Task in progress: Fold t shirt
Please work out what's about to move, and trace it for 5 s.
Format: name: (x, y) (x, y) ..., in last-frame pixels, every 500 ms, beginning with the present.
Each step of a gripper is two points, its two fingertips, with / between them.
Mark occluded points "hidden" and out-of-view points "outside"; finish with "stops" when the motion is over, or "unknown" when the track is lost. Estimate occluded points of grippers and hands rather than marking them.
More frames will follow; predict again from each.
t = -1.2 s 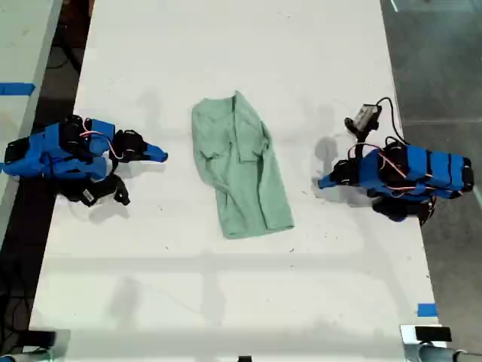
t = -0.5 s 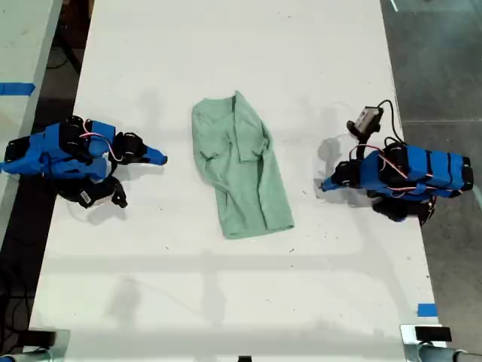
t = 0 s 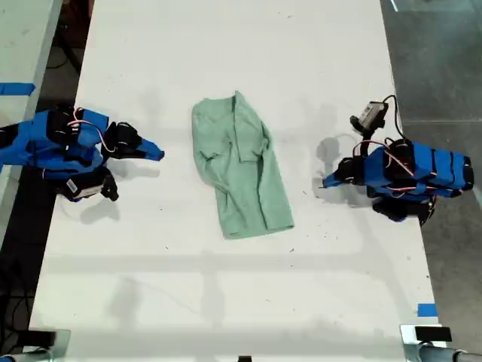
mint green t-shirt: (241, 167) (241, 167) (241, 167) (241, 168) (241, 168) (238, 169) (234, 171) (230, 173) (227, 156) (225, 146) (223, 144)
robot's left gripper: (163, 162)/(163, 162) (196, 177)/(196, 177) (226, 217)/(231, 218) (220, 231)/(230, 232) (227, 234)/(227, 234) (227, 234)/(227, 234) (225, 234)/(226, 234) (213, 240)/(214, 241) (206, 185)/(206, 185) (193, 123)/(193, 123) (193, 131)/(200, 130)
robot's right gripper: (327, 187)/(326, 187) (316, 190)/(316, 190) (291, 205)/(288, 205) (289, 209)/(271, 212) (289, 215)/(272, 218) (295, 221)/(277, 223) (293, 227)/(281, 228) (277, 233)/(275, 233) (256, 182)/(254, 182) (252, 118)/(250, 117) (261, 128)/(255, 127)

